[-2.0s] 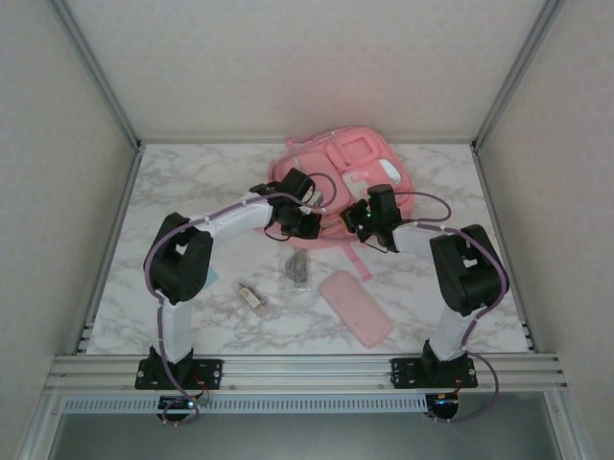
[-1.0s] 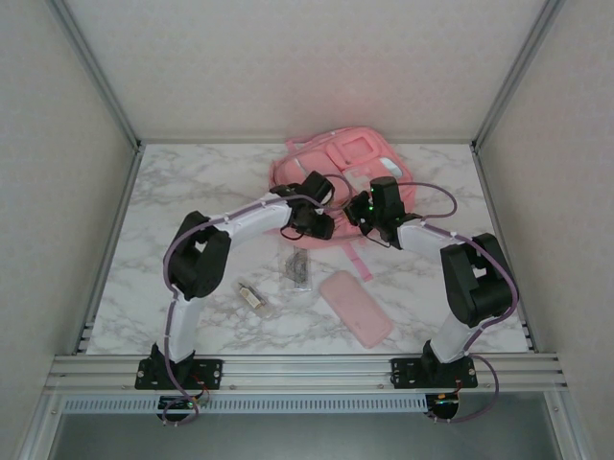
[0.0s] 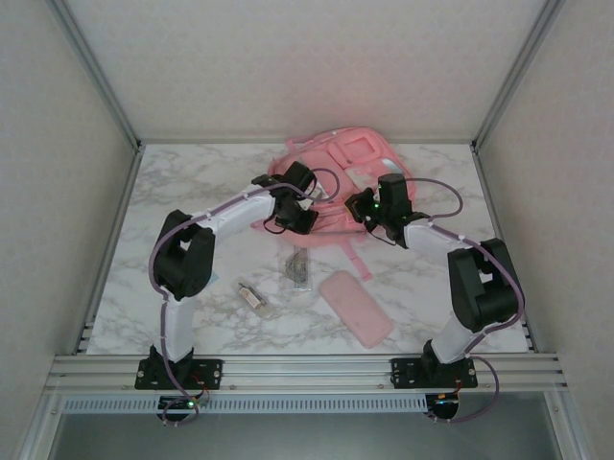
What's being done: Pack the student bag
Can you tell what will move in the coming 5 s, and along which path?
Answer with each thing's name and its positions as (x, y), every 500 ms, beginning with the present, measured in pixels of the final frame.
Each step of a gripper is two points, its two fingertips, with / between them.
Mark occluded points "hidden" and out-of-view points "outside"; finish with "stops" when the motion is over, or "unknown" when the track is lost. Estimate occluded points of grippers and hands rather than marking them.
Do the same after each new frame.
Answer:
pink backpack: (342, 186) (342, 186) (351, 183) stops
left gripper: (312, 228)/(315, 222) (293, 213)/(295, 208) (310, 210)/(312, 204) (314, 216)/(316, 209) (303, 216)/(305, 208) (298, 219)/(300, 213) (302, 219)/(304, 212) (308, 215)/(310, 208) (319, 211)/(322, 205) stops
right gripper: (345, 203)/(348, 209) (354, 200)/(358, 206) (369, 186)/(374, 194) (379, 185)/(390, 208) (341, 201)/(353, 226) (338, 210)/(349, 235) (341, 207)/(348, 221) (344, 202)/(347, 208) (347, 195)/(350, 201) (348, 193)/(351, 200) (352, 192)/(355, 199)

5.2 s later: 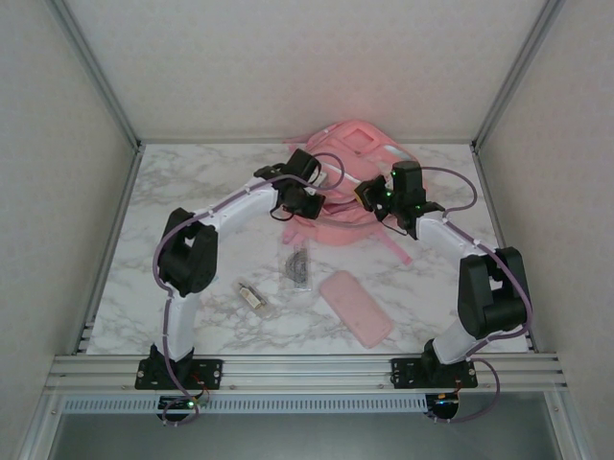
left gripper: (319, 214)/(321, 207) (320, 216)/(323, 209) (321, 218)/(325, 211) (320, 217)/(324, 211) (315, 215)/(319, 209) (302, 213)/(306, 207) (319, 219)/(323, 213) (320, 212)/(324, 206) (321, 215)/(325, 209) (311, 217)/(316, 209) (294, 209)/(299, 201)
right gripper: (354, 192)/(357, 198) (355, 191)/(358, 198) (356, 191)/(359, 198) (357, 191)/(360, 197) (358, 191)/(360, 197) (363, 190)/(366, 196) (363, 190)/(366, 196) (363, 190)/(366, 196) (363, 190)/(366, 196) (365, 189)/(368, 196) (376, 189)/(379, 196)

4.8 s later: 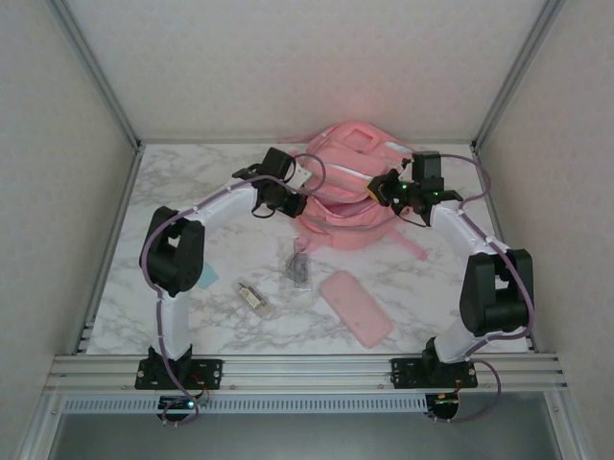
left gripper: (299, 212)/(304, 204) (287, 206)/(292, 195) (313, 218)/(319, 208) (319, 213)/(324, 205) (323, 215)/(328, 207) (319, 213)/(323, 205) (318, 216)/(323, 209) (323, 227)/(328, 219) (334, 227)/(339, 220) (338, 235)/(343, 226) (342, 234)/(346, 226)
right gripper: (366, 189)/(369, 195) (390, 190)/(392, 196) (390, 187)/(392, 194) (389, 187)/(392, 194) (388, 187)/(391, 194) (388, 187)/(390, 194) (390, 183)/(397, 195) (394, 177)/(408, 198) (381, 190)/(397, 214) (360, 196)/(371, 221) (356, 209)/(366, 234)

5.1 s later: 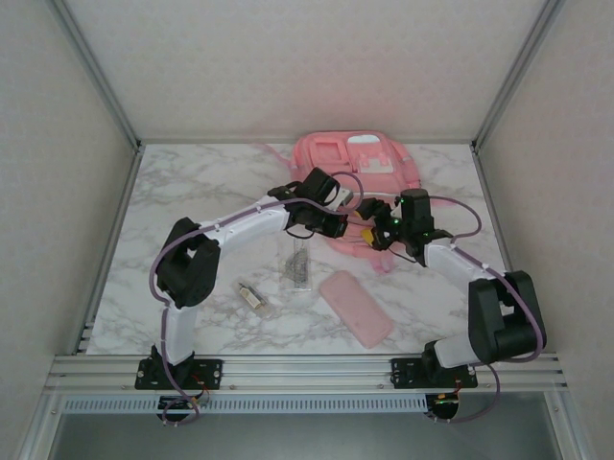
pink pencil case: (356, 309) (356, 309) (356, 309) (356, 309) (356, 309) (355, 309) (353, 311) (353, 311) (355, 310) (356, 300) (364, 276)
left gripper: (342, 233)/(346, 225) (327, 230)/(331, 224) (312, 217)/(316, 211) (299, 200)/(303, 191) (292, 204)/(293, 189) (294, 220)/(293, 203) (298, 218)/(297, 201) (300, 216)/(298, 199) (300, 216)/(297, 199) (306, 215)/(305, 196) (320, 214)/(323, 196)
right gripper: (356, 213)/(366, 237) (358, 213)/(364, 227) (356, 213)/(360, 220) (347, 218)/(352, 226) (340, 241)/(350, 252) (347, 297)/(362, 301) (331, 316)/(363, 309) (329, 327)/(368, 312) (335, 330)/(373, 315) (336, 316)/(374, 306) (343, 285)/(380, 283)

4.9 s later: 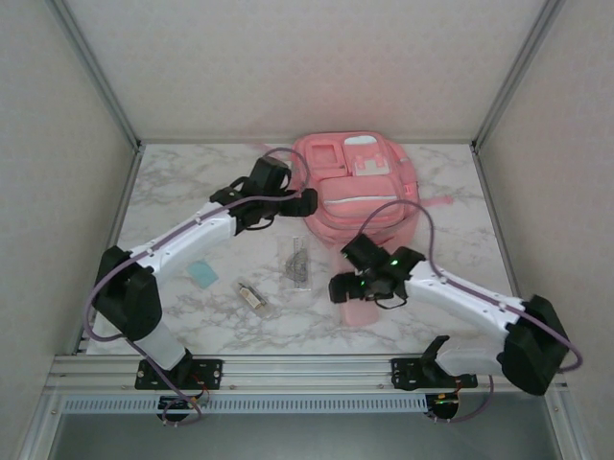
pink backpack: (354, 194) (354, 194) (354, 194) (354, 194) (353, 192) (353, 192) (353, 191) (352, 189) (351, 186) (350, 183) (348, 180)
pink pencil case: (356, 286) (397, 237) (423, 235) (421, 234) (407, 220) (382, 207) (364, 201) (361, 200) hidden hidden hidden
left gripper: (314, 212)/(316, 193) (344, 225)/(353, 209) (357, 231)/(366, 219) (351, 225)/(359, 218) (348, 194)/(351, 186) (346, 174)/(347, 166) (346, 171)/(347, 163) (344, 168)/(345, 160) (340, 166)/(341, 159) (335, 165)/(336, 157) (330, 163)/(331, 155)
right gripper: (335, 296)/(372, 291) (378, 240)/(410, 251) (402, 231)/(434, 249) (400, 231)/(432, 249) (388, 215)/(417, 237) (371, 195)/(398, 222) (361, 193)/(380, 216) (350, 212)/(364, 225) (323, 238)/(344, 243) (296, 264)/(325, 261) (272, 280)/(313, 272)

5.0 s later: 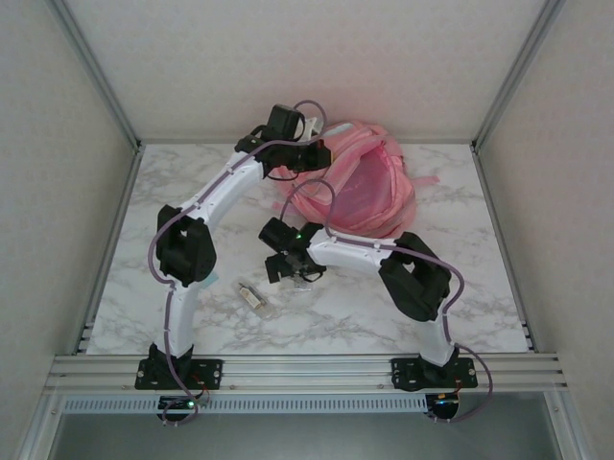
clear ruler and protractor set: (296, 264) (296, 264) (295, 265) (291, 266) (295, 262) (319, 224) (341, 190) hidden hidden hidden hidden
left gripper: (330, 163)/(331, 155) (329, 164)/(330, 156) (329, 164)/(330, 156) (328, 163)/(329, 155) (325, 161)/(326, 153) (325, 160)/(326, 152) (326, 163)/(327, 155) (330, 172)/(331, 165) (327, 172)/(328, 164) (315, 176)/(313, 166) (302, 180)/(299, 168)
right gripper: (272, 280)/(313, 272) (272, 281)/(313, 274) (283, 277)/(302, 273) (285, 277)/(294, 275) (293, 273)/(300, 271) (319, 235)/(323, 237) (338, 197)/(342, 203) (334, 183)/(339, 195) (340, 182)/(351, 206) (342, 203)/(356, 223) (344, 224)/(360, 240)

